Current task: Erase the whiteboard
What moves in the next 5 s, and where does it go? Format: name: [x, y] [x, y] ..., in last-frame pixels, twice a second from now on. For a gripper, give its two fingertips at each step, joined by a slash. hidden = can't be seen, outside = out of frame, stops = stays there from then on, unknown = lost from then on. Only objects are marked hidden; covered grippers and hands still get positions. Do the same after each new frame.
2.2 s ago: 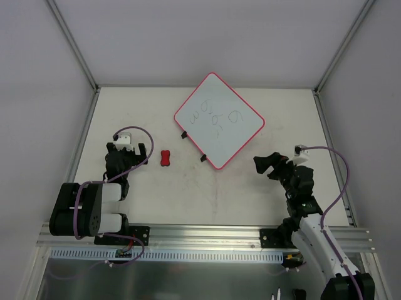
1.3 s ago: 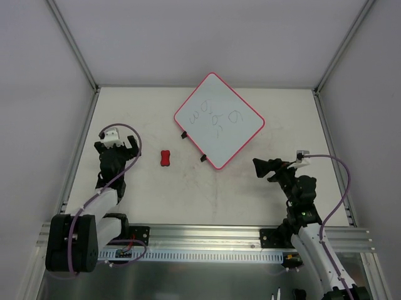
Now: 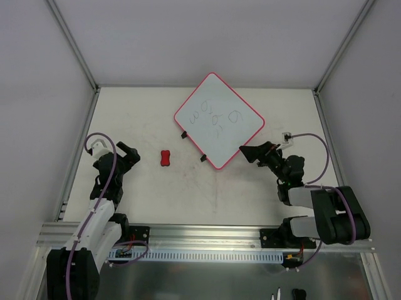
left gripper: [95, 164]/[119, 143] [98, 158]/[124, 139] [112, 147]/[140, 133] [128, 142]/[156, 135] [141, 149]/[167, 148] [150, 154]/[173, 157] [152, 156]/[172, 158] [156, 157]/[170, 158] [157, 157]/[171, 159] [158, 157]/[170, 159] [158, 154]/[168, 155]
right gripper: [239, 148]/[250, 163] [234, 147]/[245, 160] [232, 146]/[242, 158] [233, 147]/[241, 157] [233, 147]/[238, 154] stops

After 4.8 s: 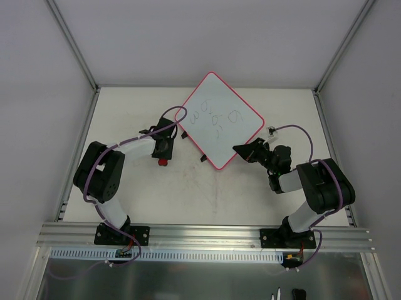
red bone-shaped eraser: [164, 158] [163, 151] [173, 131] [178, 117] [185, 112] [186, 115] [189, 116] [196, 121] [201, 122] [203, 122] [207, 125]
left gripper: [159, 157]/[169, 159] [158, 150]/[168, 151] [168, 131]/[177, 131] [173, 116]/[182, 117] [180, 112]/[189, 112] [181, 114]/[190, 115] [184, 116]/[193, 116] [191, 120]/[200, 121] [196, 121]/[205, 122] [198, 120]/[207, 122] [202, 123]/[211, 125]

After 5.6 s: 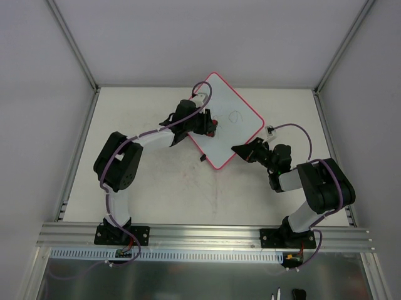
red bone-shaped eraser: [212, 128] [219, 133] [219, 132] [211, 124] [203, 121] [210, 128] [217, 136] [218, 132] [217, 119] [207, 117] [202, 115]
left gripper: [207, 127]/[216, 129] [214, 131]/[222, 133] [214, 130]/[222, 133] [206, 123]/[215, 125] [198, 120]/[207, 122] [205, 127]/[214, 129] [212, 135]/[220, 137] [213, 130]/[221, 133] [212, 117]/[220, 119] [202, 115]/[210, 117] [197, 114]/[205, 116]

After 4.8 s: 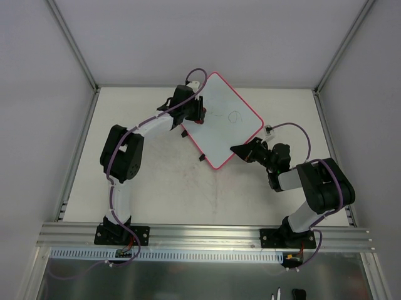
red bone-shaped eraser: [200, 116] [200, 113] [198, 108] [196, 105] [200, 106] [209, 109] [206, 105] [199, 103] [195, 106] [192, 109] [189, 113]
left gripper: [195, 114]/[204, 116] [195, 111]/[204, 113] [193, 107]/[201, 109] [191, 104]/[200, 106] [195, 105]/[204, 107] [204, 108]/[213, 110] [201, 104]/[210, 106] [194, 102]/[203, 104] [190, 104]/[199, 106] [187, 108]/[196, 109] [184, 112]/[192, 113]

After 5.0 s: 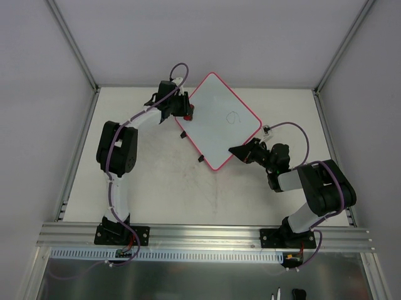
red bone-shaped eraser: [189, 112] [200, 119] [207, 122] [217, 114] [231, 112] [241, 116] [242, 120] [241, 126] [237, 127] [224, 120] [230, 125]
left gripper: [184, 112]/[192, 112] [195, 118]/[204, 119] [202, 121]/[211, 122] [212, 112]/[220, 115] [226, 109]/[234, 113] [236, 114]/[244, 118] [237, 117]/[245, 122] [237, 123]/[244, 128] [232, 124]/[239, 129] [219, 117]/[227, 122] [226, 122]/[233, 128]

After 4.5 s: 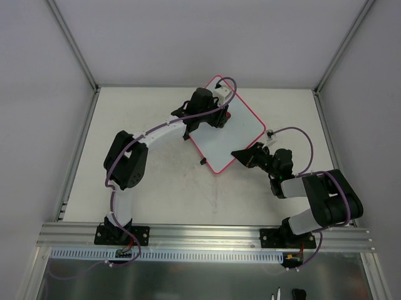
red bone-shaped eraser: [223, 119] [229, 124] [234, 133] [240, 128] [229, 118] [210, 118] [180, 134] [151, 150] [138, 157] stops
left gripper: [219, 117]/[226, 121] [226, 121]/[232, 127] [231, 129]/[237, 136] [237, 125]/[243, 131] [226, 114]/[232, 121] [206, 115]/[213, 120] [175, 132]/[183, 134] [146, 149]/[156, 148] [132, 157]/[145, 155] [127, 160]/[146, 155] [121, 160]/[144, 153]

